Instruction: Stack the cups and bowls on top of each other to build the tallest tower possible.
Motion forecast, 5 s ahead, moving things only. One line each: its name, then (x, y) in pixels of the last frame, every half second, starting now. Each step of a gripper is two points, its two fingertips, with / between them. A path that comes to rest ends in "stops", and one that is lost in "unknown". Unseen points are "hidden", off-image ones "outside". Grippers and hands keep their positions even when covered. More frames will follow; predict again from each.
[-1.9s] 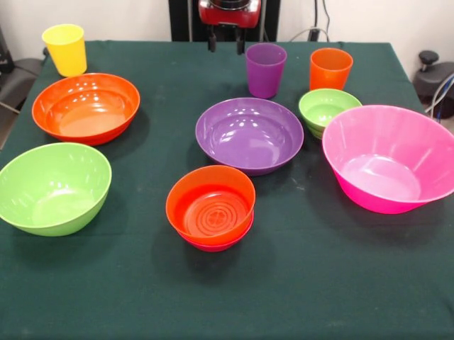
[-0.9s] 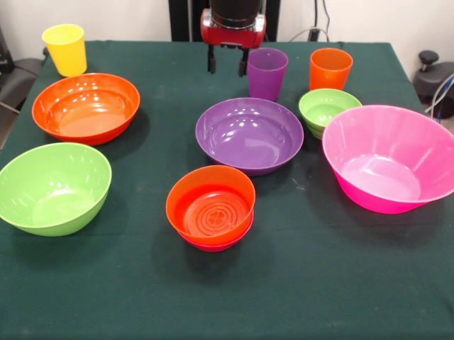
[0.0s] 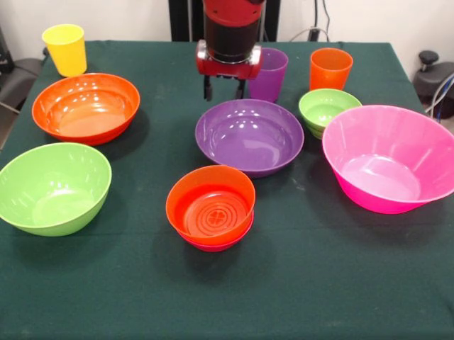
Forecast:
shallow purple bowl: (250, 138) (250, 146) (251, 151) stops
red gripper with black fingers: (208, 99)/(239, 101) (202, 108)/(233, 110) (202, 105)/(234, 108) (203, 91)/(237, 94) (209, 85)/(243, 88) (209, 85)/(243, 88) (200, 81)/(234, 85) (198, 81)/(231, 84) (198, 80)/(232, 84) (202, 80)/(235, 83) (205, 81)/(238, 85)

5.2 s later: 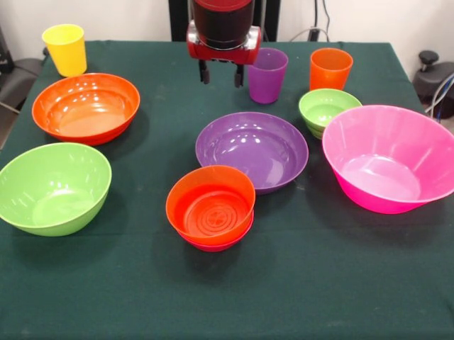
red gripper with black fingers: (206, 83)/(239, 86) (207, 83)/(241, 87) (206, 79)/(240, 83) (201, 81)/(236, 86) (194, 87)/(230, 92) (191, 97)/(228, 103) (196, 113)/(234, 119) (203, 131)/(241, 138) (206, 147)/(244, 153) (204, 152)/(242, 159) (204, 146)/(242, 153)

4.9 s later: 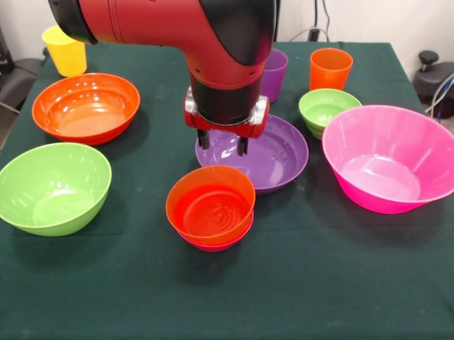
red gripper with black fingers: (204, 148)/(242, 155) (201, 141)/(240, 148) (195, 137)/(234, 144) (185, 135)/(224, 142) (181, 133)/(221, 141) (181, 135)/(221, 143) (182, 138)/(221, 146) (181, 148)/(217, 156) (175, 152)/(211, 160) (182, 154)/(200, 158) (186, 155)/(196, 157)

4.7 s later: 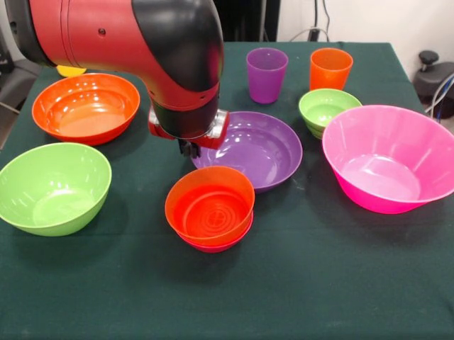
red gripper with black fingers: (186, 155)/(195, 157) (186, 154)/(196, 157) (176, 132)/(186, 135) (169, 115)/(179, 117) (173, 120)/(183, 122) (177, 129)/(189, 131) (165, 130)/(197, 137) (162, 131)/(200, 138) (163, 132)/(201, 139) (166, 138)/(204, 145) (175, 146)/(211, 153)

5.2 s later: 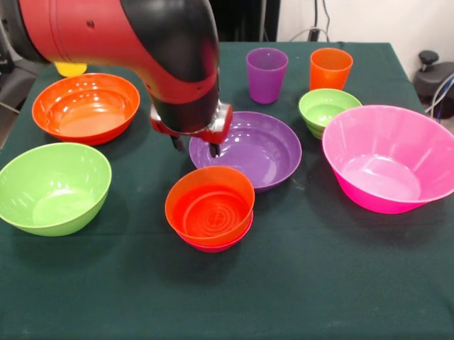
shallow purple bowl: (245, 152) (254, 151) (265, 151) (267, 155) (266, 156) (269, 154) (275, 147) (275, 136) (275, 127) (271, 108) (270, 97)
red gripper with black fingers: (179, 149)/(215, 157) (196, 167)/(228, 172) (211, 169)/(230, 173) (210, 169)/(227, 172) (210, 169)/(225, 172) (212, 164)/(227, 167) (219, 141)/(231, 143) (221, 123)/(233, 125) (223, 107)/(235, 110) (219, 88)/(231, 91) (218, 77)/(230, 79)

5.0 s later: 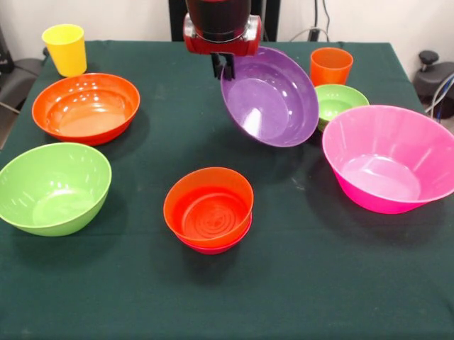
shallow purple bowl: (270, 97) (274, 87) (271, 76) (265, 63) (257, 46) (256, 44) (264, 54) (279, 84) (276, 113) (255, 131) (238, 152)
small translucent orange bowl: (209, 207) (209, 207) (209, 207) (209, 207) (209, 207) (209, 207) (209, 207) (209, 207) (208, 207) (203, 214) (180, 235)
small pink bowl: (210, 219) (210, 219) (210, 219) (210, 219) (210, 219) (210, 219) (210, 219) (210, 219) (210, 219) (204, 226) (181, 246)
red gripper with black fingers: (218, 77)/(230, 79) (222, 68)/(234, 70) (218, 56)/(230, 59) (212, 41)/(223, 44) (204, 23)/(216, 25) (204, 20)/(216, 23) (211, 31)/(223, 34) (223, 61)/(235, 64) (217, 92)/(230, 95) (192, 116)/(205, 120) (175, 132)/(188, 137)

